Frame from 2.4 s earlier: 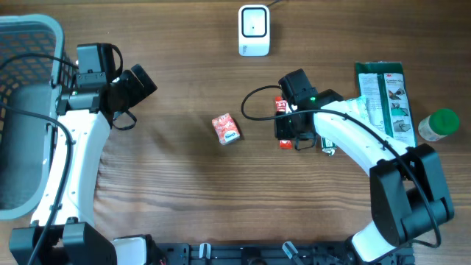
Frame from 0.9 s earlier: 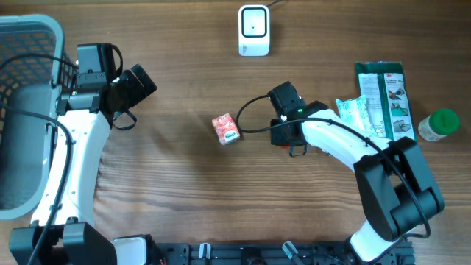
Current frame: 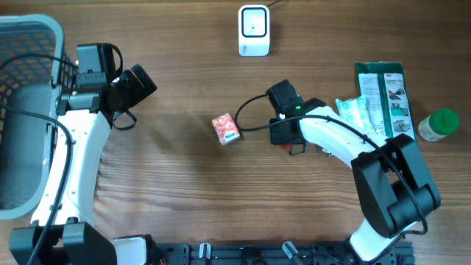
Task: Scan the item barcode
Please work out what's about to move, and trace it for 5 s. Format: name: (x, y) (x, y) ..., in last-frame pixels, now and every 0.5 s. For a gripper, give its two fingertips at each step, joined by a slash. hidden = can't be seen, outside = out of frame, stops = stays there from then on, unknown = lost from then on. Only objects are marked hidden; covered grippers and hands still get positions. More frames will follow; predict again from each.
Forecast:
red coffee stick sachet: (283, 122) (283, 122) (283, 122) (283, 122) (283, 122) (283, 122) (283, 122) (283, 122) (280, 117) (276, 110) (272, 102)
robot's right gripper: (279, 136)/(290, 136) (280, 136)/(289, 136) (280, 137)/(291, 136) (280, 137)/(291, 136) (282, 134)/(289, 134) (282, 135)/(290, 134) (281, 133)/(287, 133) (280, 134)/(288, 133) (285, 134)/(286, 134) (275, 128)/(275, 128) (276, 113)/(276, 113)

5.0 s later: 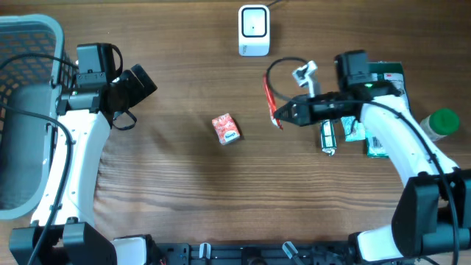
red coffee stick sachet: (272, 102) (295, 79) (304, 77) (313, 100) (322, 122) (322, 111) (322, 98) (315, 75) (305, 77) (320, 74) (339, 79)
robot's right gripper: (276, 113)/(276, 113) (302, 93)/(302, 93) (307, 95)/(307, 95) (318, 126)/(318, 126) (326, 142)/(326, 142) (328, 142)/(328, 141) (324, 122)/(324, 121) (319, 102)/(319, 102) (305, 102)/(305, 102) (329, 99)/(329, 99) (343, 102)/(343, 102)

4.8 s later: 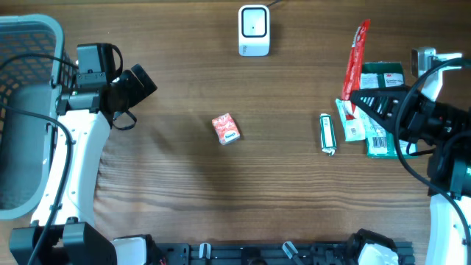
red coffee stick sachet: (355, 68) (314, 94) (273, 112) (266, 64) hidden hidden hidden hidden (261, 48) (288, 76) (315, 104)
robot's right gripper: (352, 96)/(352, 95) (318, 114)/(318, 114) (267, 132)/(267, 132) (269, 67)/(269, 67) (260, 48)/(260, 47) (259, 51)/(260, 51) (258, 46)/(258, 46) (258, 50)/(258, 50) (262, 56)/(262, 56) (283, 65)/(284, 65) (336, 112)/(336, 112)

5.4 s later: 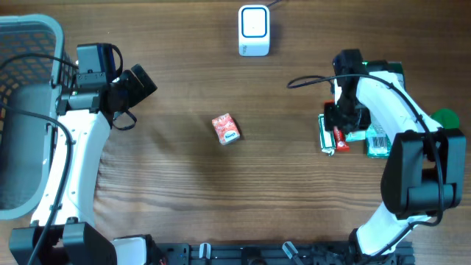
small pink tissue pack: (226, 129) (226, 129) (226, 129) (226, 128) (225, 127) (224, 127) (223, 127) (223, 125) (231, 114) (254, 109) (266, 117)
robot's right gripper: (329, 128)/(348, 127) (279, 91)/(290, 91) (221, 118)/(230, 116) (220, 124)/(228, 121) (223, 115)/(232, 112) (228, 123)/(235, 121) (228, 127)/(236, 125) (232, 117)/(233, 116) (238, 103)/(238, 103) (265, 110)/(265, 110) (276, 117)/(276, 117)

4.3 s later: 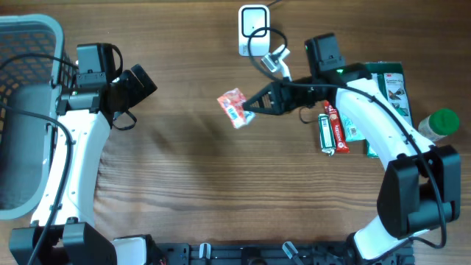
small pink tissue pack: (235, 108) (265, 113) (267, 119) (266, 114) (268, 87) (275, 34) (270, 9) hidden hidden hidden hidden
robot's right gripper: (247, 108)/(247, 108) (276, 117)/(275, 117) (276, 117)/(276, 117) (274, 111)/(274, 110) (275, 101)/(276, 101) (292, 11)/(293, 11) (282, 11)/(283, 11) (254, 8)/(255, 8) (259, 20)/(260, 20) stops

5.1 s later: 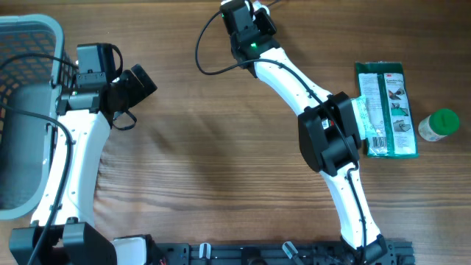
small pink tissue pack: hidden hidden hidden hidden hidden hidden (323, 85) (311, 89) stops
robot's right gripper: (261, 18)/(261, 17) (261, 18)/(262, 18) (263, 16)/(263, 15) (259, 16)/(260, 16) (261, 19)/(262, 19) (293, 47)/(295, 46) (320, 86)/(345, 84) (302, 76)/(338, 74) (292, 28)/(328, 30) stops

